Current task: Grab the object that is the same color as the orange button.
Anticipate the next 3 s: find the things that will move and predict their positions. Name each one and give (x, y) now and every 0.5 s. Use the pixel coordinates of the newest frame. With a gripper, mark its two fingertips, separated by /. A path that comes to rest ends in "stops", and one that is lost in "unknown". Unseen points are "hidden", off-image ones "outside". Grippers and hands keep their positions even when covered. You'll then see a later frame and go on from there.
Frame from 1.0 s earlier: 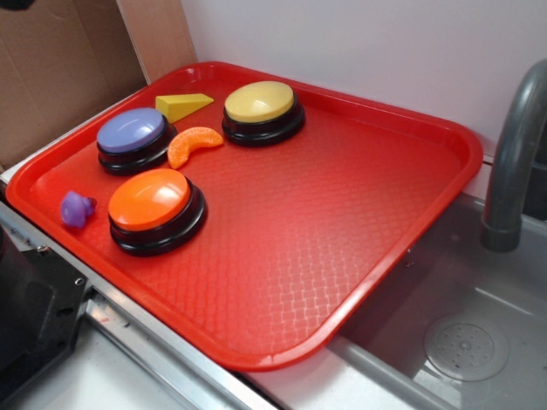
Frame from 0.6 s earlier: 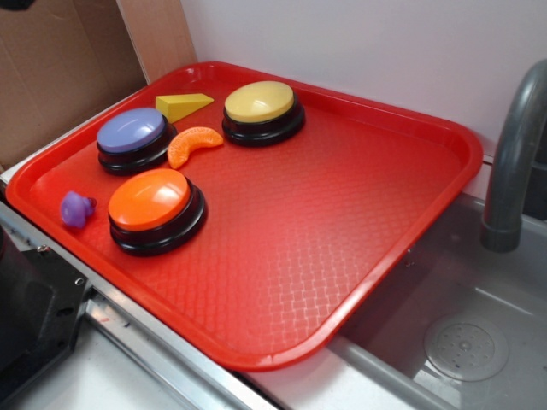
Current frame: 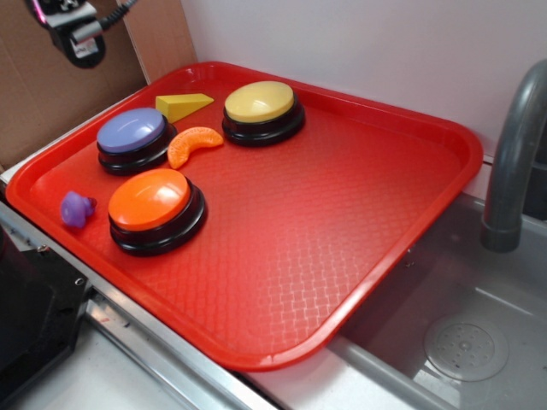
orange toy fruit slice: (193, 143) (193, 143) (193, 141) (194, 137) (193, 136) (191, 130) (171, 107)
robot's right gripper: (69, 25)/(98, 53) (139, 55)/(152, 87) (194, 96)/(193, 130) (208, 120)/(204, 153) (215, 123)/(213, 145) (215, 124)/(213, 142) (194, 95)/(196, 112)

